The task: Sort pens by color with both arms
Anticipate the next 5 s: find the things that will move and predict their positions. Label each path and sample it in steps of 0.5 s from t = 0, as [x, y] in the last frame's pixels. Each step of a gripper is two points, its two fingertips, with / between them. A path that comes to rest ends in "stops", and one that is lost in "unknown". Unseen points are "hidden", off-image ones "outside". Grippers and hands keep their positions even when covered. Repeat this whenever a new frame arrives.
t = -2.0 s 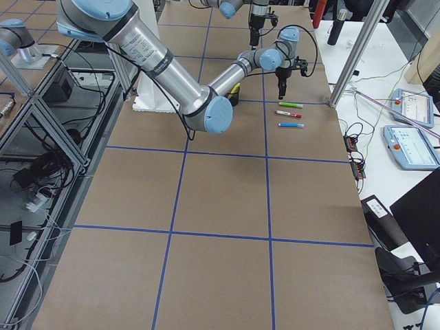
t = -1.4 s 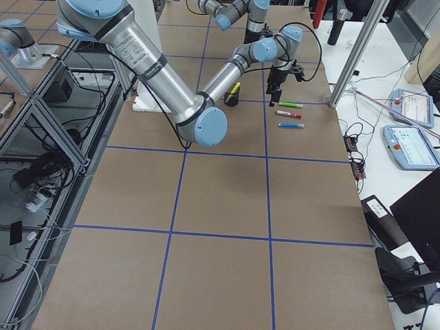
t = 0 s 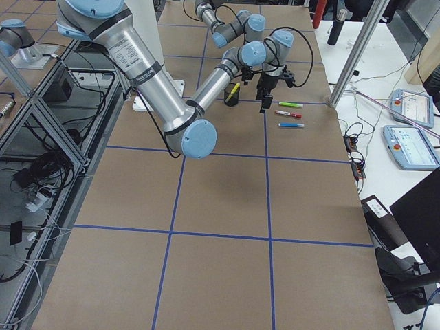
yellow highlighter pen: [232, 93] [232, 93] [232, 93] [232, 93] [232, 92] [232, 91] [235, 84] [242, 73] hidden hidden hidden
robot's left gripper: [243, 81]/[246, 86] [242, 82]/[244, 86] [241, 83]/[243, 86] [240, 83]/[242, 86] [239, 84]/[240, 87] [239, 84]/[240, 86] [238, 77]/[238, 79] [246, 63]/[247, 64] [261, 53]/[262, 54] [280, 51]/[281, 51] [297, 56]/[299, 56]

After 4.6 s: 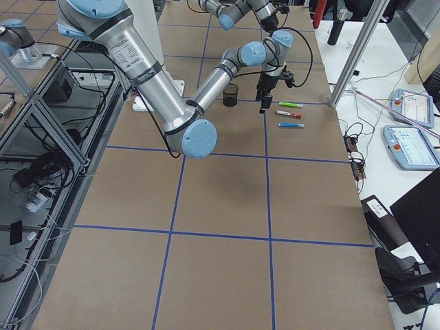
yellow highlighter pen: hidden hidden [300, 78] [298, 86] [294, 90] [289, 94] [287, 96] [287, 96] [287, 96] hidden hidden
robot's left gripper: [283, 51]/[284, 52] [298, 57]/[299, 57] [298, 68]/[299, 68] [293, 76]/[294, 76] [293, 78]/[296, 79] [292, 78]/[296, 78] [289, 77]/[294, 79] [277, 74]/[281, 81] [267, 50]/[266, 60] [268, 20]/[264, 30] outside/[267, 2]
robot's right gripper: [257, 101]/[261, 113] [257, 102]/[261, 113] [257, 102]/[261, 114] [257, 102]/[260, 114] [257, 102]/[260, 114] [257, 102]/[260, 114] [257, 102]/[260, 113] [259, 101]/[263, 113] [263, 103]/[268, 116] [264, 121]/[271, 135] [261, 153]/[270, 171]

